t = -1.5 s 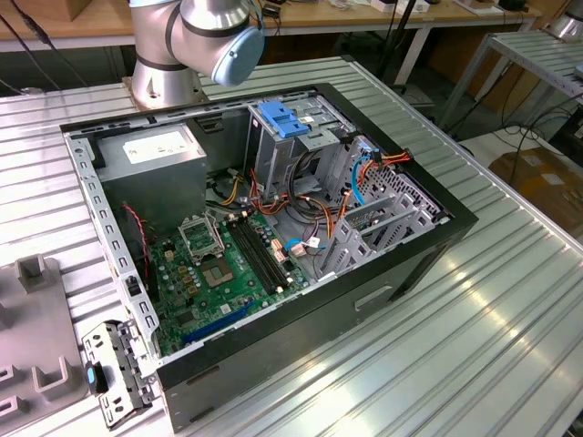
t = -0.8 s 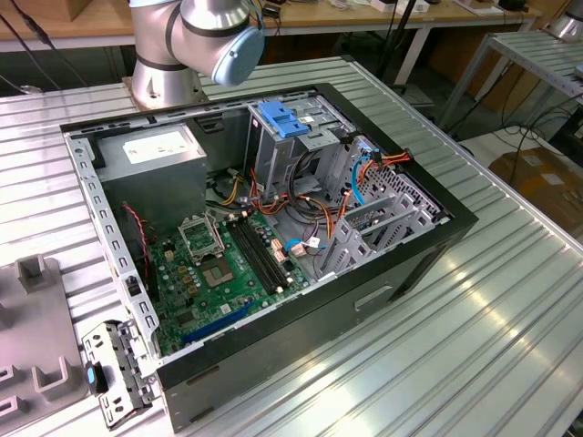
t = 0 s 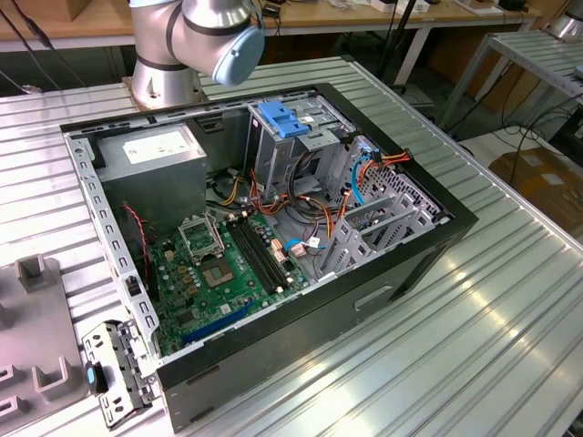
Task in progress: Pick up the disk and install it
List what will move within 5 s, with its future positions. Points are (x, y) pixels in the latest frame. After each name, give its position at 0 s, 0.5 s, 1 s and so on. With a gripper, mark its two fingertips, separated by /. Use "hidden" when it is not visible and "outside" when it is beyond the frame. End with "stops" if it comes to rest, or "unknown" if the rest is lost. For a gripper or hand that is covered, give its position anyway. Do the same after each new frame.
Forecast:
hard drive in blue caddy: hidden hidden hidden hidden hidden hidden hidden (0, 126) (2, 122) (4, 116) (12, 113)

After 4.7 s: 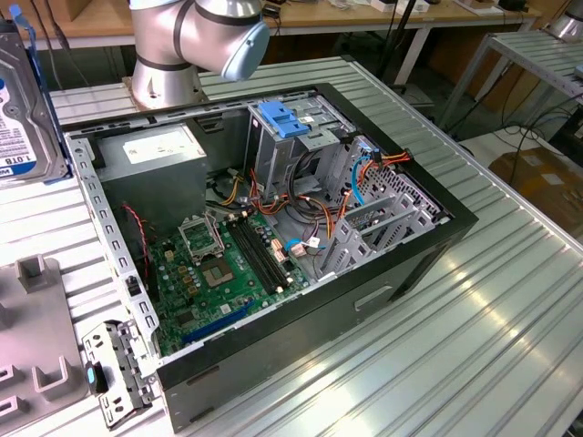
hard drive in blue caddy: (5, 114) (16, 112) (30, 111) (48, 110) (65, 108) (81, 108) (92, 109) (121, 107) (162, 102) (197, 97) (221, 94)
gripper: outside outside outside outside (10, 75)/(14, 95) (27, 76)/(32, 94) (42, 78)/(47, 97) (67, 76)/(74, 94) (112, 73)/(120, 90) (166, 68)/(176, 84) (197, 65)/(207, 80)

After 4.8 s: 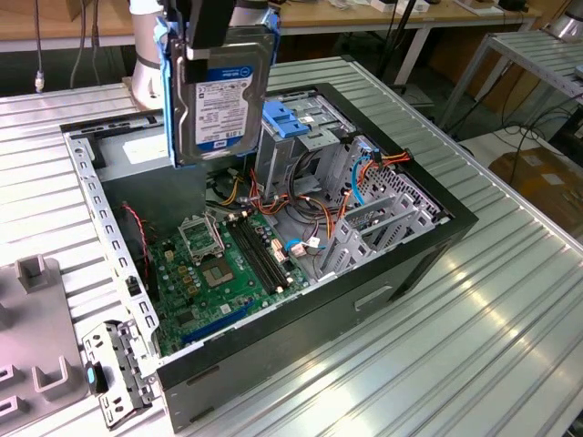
hard drive in blue caddy: (219, 95) (225, 94) (231, 93) (237, 93) (243, 92) (243, 92) (243, 92) (244, 93) (252, 101) (262, 114) (277, 125)
gripper: (185, 66)/(195, 81) (209, 64)/(220, 79) (213, 63)/(224, 78) (213, 63)/(224, 78) (214, 63)/(224, 78) (214, 63)/(225, 78) (214, 63)/(225, 78) (215, 64)/(226, 79) (222, 72)/(233, 88) (235, 88)/(248, 104) (245, 97)/(258, 114)

